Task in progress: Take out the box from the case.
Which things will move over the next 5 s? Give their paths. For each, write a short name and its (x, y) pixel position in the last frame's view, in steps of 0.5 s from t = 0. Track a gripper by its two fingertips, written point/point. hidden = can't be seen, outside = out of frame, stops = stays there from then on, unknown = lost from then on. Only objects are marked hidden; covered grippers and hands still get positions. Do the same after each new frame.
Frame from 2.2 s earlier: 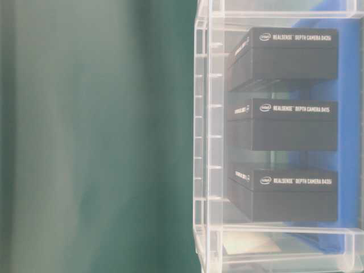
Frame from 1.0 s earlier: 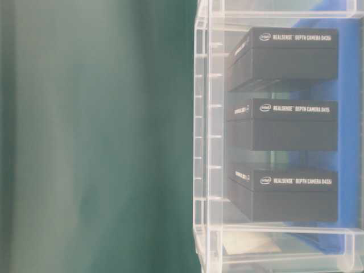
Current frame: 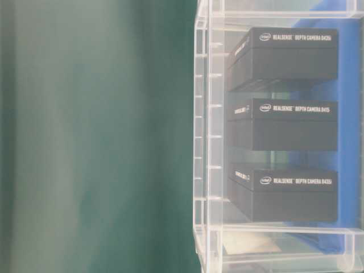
robot's right gripper: outside outside (157, 22)/outside (160, 129)/(168, 69) (164, 155)/(174, 94) (165, 154)/(174, 93) (166, 154)/(174, 93) (189, 157)/(195, 96) (219, 160)/(225, 98) (233, 160)/(238, 100) (252, 155)/(256, 95)

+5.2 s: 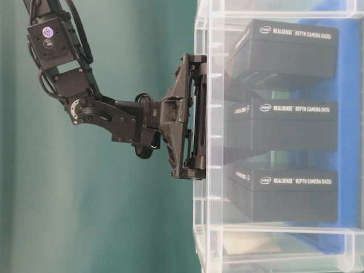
black RealSense D415 box: (282, 125) (283, 121) (278, 118) (226, 125) (173, 119) (144, 116) (143, 115) (143, 115) (143, 116) (141, 118) (137, 109)
robot's right gripper: (258, 155)/(262, 96) (260, 150)/(263, 106) (252, 150)/(254, 106) (203, 156)/(205, 112) (154, 147)/(154, 103) (122, 144)/(123, 100) (121, 143)/(122, 99) (120, 143)/(121, 99) (120, 143)/(121, 99) (117, 147)/(117, 100) (104, 156)/(105, 96)

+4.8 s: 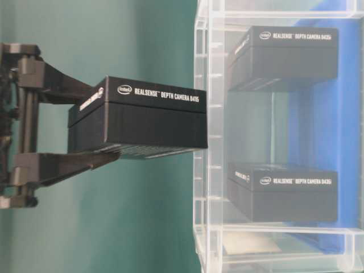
black RealSense D415 box: (139, 118) (134, 93) (129, 68) (226, 74) (316, 81) (363, 88) (363, 95) (359, 106) stops
robot's right gripper: (110, 154)/(110, 100) (87, 145)/(88, 68) (74, 135)/(76, 46) (146, 145)/(145, 60) (275, 146)/(274, 60) (343, 141)/(345, 56) (348, 145)/(351, 46) (343, 163)/(348, 45) (272, 138)/(275, 22) (181, 137)/(190, 27) (176, 146)/(188, 37)

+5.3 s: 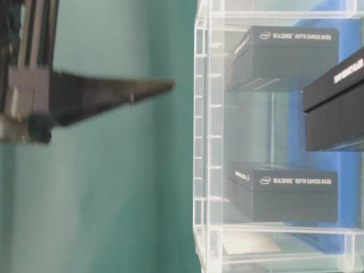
robot's left gripper: outside outside outside outside outside outside outside outside outside outside/(118, 269) (117, 240)/(103, 181)
robot's right gripper: (162, 94)/outside outside outside outside outside outside stops

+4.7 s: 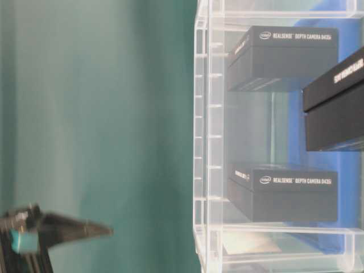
robot's left gripper: outside/(109, 230) (122, 215)/(108, 157) (124, 213)/(113, 154) (127, 212)/(118, 153) (128, 211)/(118, 153) (131, 210)/(122, 151) (165, 211)/(158, 152) (211, 213)/(207, 154) (238, 214)/(236, 155) (252, 216)/(250, 158) (255, 214)/(252, 160)

